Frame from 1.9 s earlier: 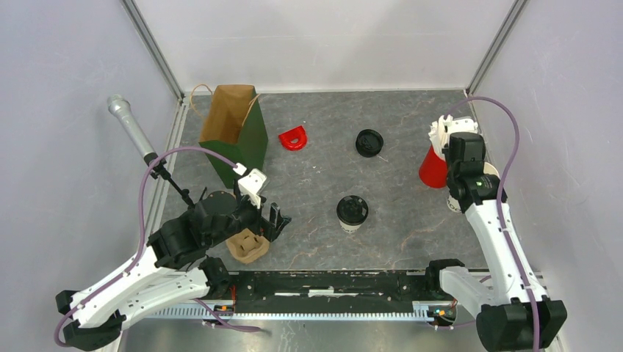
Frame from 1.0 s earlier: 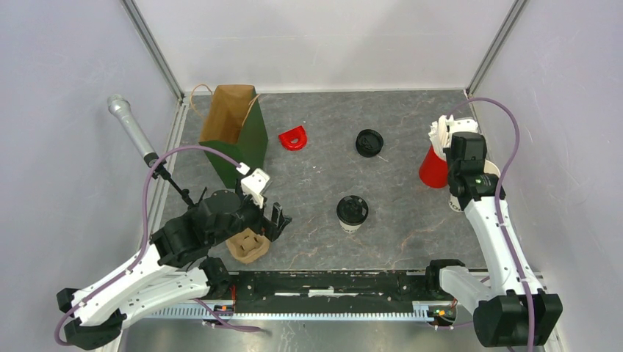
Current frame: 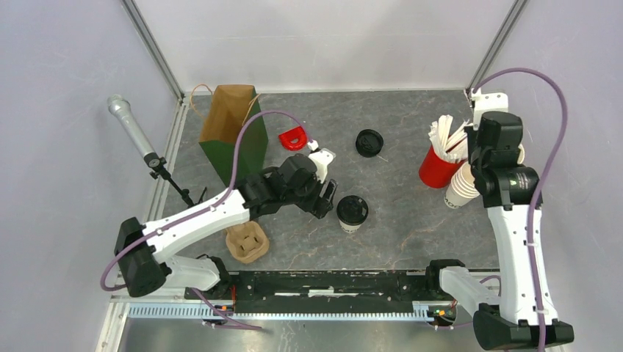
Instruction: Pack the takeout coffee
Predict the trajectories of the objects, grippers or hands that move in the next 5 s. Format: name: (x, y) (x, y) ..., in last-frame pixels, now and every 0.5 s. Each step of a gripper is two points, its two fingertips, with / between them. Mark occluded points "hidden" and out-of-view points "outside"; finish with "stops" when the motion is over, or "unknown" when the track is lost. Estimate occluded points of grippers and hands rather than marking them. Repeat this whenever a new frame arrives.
white coffee cup with black lid: (352, 213) (352, 213) (360, 215) (374, 213) (389, 210) (403, 208) (404, 208) (404, 208) hidden (404, 208) (404, 208)
white paper cup: (500, 159) (473, 144) (469, 133) (466, 134) (462, 134) (459, 135) (408, 156) (354, 178) (334, 197) (332, 206) (336, 208)
robot's left gripper: (313, 194)/(331, 207) (329, 200)/(345, 209) (350, 202)/(357, 205) (370, 200)/(374, 201) (387, 194)/(390, 195) (392, 191)/(400, 195) (362, 163)/(382, 173) (286, 171)/(309, 186) (242, 186)/(267, 203) (242, 191)/(267, 207) (246, 193)/(270, 209)
robot's right gripper: (488, 145)/(488, 145) (478, 136)/(478, 136) (475, 129)/(475, 129) (472, 129)/(472, 129) (470, 129)/(470, 129) (464, 131)/(464, 131) (435, 133)/(435, 133) (355, 172)/(355, 172) (328, 210)/(328, 210) (329, 219)/(329, 217) (334, 197)/(336, 190)

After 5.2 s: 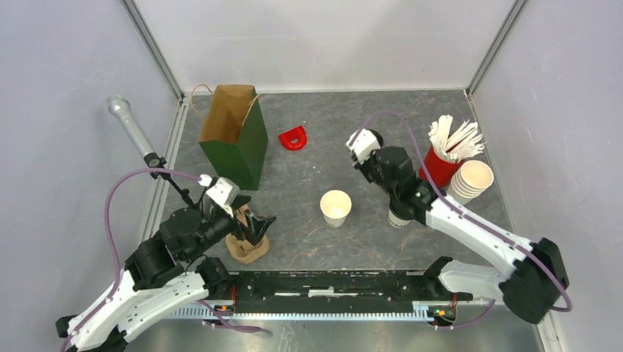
robot's right gripper: (359, 158)/(363, 155) (358, 135)/(362, 133) (357, 137)/(361, 135) (357, 140)/(360, 139) (358, 140)/(359, 140) (359, 140)/(359, 139) (359, 139)/(359, 139) (363, 130)/(363, 130) (358, 143)/(362, 142) stops

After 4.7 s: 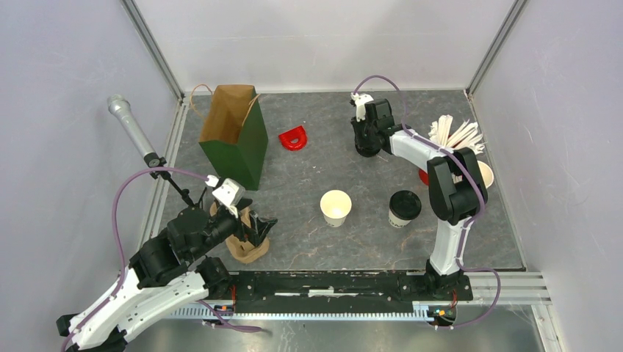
robot's left gripper: (253, 200)/(276, 217) (253, 200)/(276, 217) (253, 200)/(276, 217) (254, 200)/(277, 217) (253, 200)/(276, 217) (254, 200)/(277, 217) (254, 200)/(277, 217) (255, 200)/(278, 217) (255, 200)/(278, 217) (261, 200)/(284, 216) (325, 149)/(343, 153)

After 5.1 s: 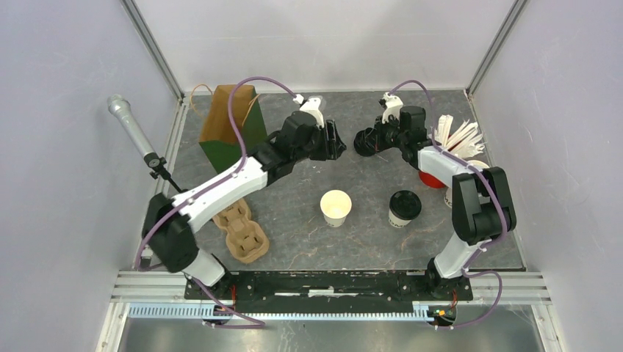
black plastic lid: (367, 142) (367, 142) (367, 142) (367, 142) (367, 142) (367, 140) (368, 136) (347, 147) (328, 179) (319, 196) (317, 201)
robot's left gripper: (329, 146)/(344, 146) (344, 139)/(356, 136) (349, 139)/(360, 136) (350, 140)/(360, 137) (350, 140)/(360, 137) (349, 142)/(359, 139) (345, 126)/(357, 124) (324, 125)/(336, 136) (300, 174)/(302, 206) (312, 192)/(308, 221) (317, 194)/(313, 216)
robot's right gripper: (367, 138)/(367, 138) (365, 138)/(365, 138) (365, 140)/(365, 140) (365, 140)/(365, 140) (365, 140)/(365, 140) (366, 136)/(366, 136) (363, 132)/(363, 132) (349, 137)/(349, 137) (326, 191)/(326, 191) (319, 205)/(319, 205) (318, 208)/(318, 208)

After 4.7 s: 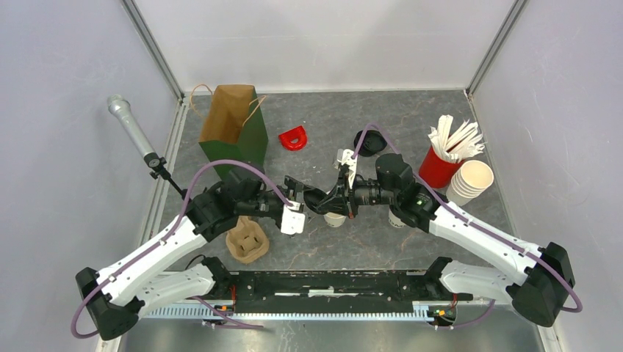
black plastic lid: (317, 200) (316, 201) (323, 201) (324, 188) (323, 184) (323, 187) (323, 191) (322, 194) (327, 200) (334, 204) (336, 204)
robot's left gripper: (315, 190)/(310, 217) (317, 198)/(314, 215) (317, 202)/(317, 210) (319, 187)/(321, 193) (318, 184)/(322, 188) (317, 188)/(320, 191) (317, 189)/(320, 192) (314, 189)/(320, 195) (301, 181)/(320, 194) (301, 179)/(320, 185) (304, 187)/(320, 189)
robot's right gripper: (317, 207)/(317, 207) (318, 208)/(318, 208) (320, 203)/(321, 196) (336, 201)/(350, 168) (321, 213)/(334, 181) (319, 208)/(334, 177) (314, 211)/(327, 180) (315, 209)/(326, 182) (326, 217)/(338, 191) (336, 215)/(351, 191) (330, 211)/(344, 188)

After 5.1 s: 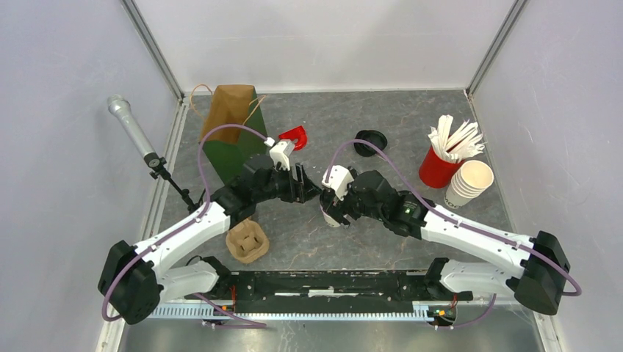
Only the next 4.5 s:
robot's left gripper: (306, 188)/(321, 191) (310, 194)/(322, 195) (312, 195)/(323, 197) (313, 196)/(324, 198) (314, 197)/(325, 199) (314, 199)/(327, 202) (316, 201)/(328, 203) (319, 201)/(327, 202) stops
robot's right gripper: (331, 212)/(345, 188) (331, 213)/(345, 189) (330, 216)/(344, 192) (329, 214)/(343, 191) (329, 215)/(342, 191) (331, 208)/(347, 185) (340, 193)/(355, 180) (341, 203)/(353, 193) (341, 205)/(351, 197) (342, 207)/(350, 199)

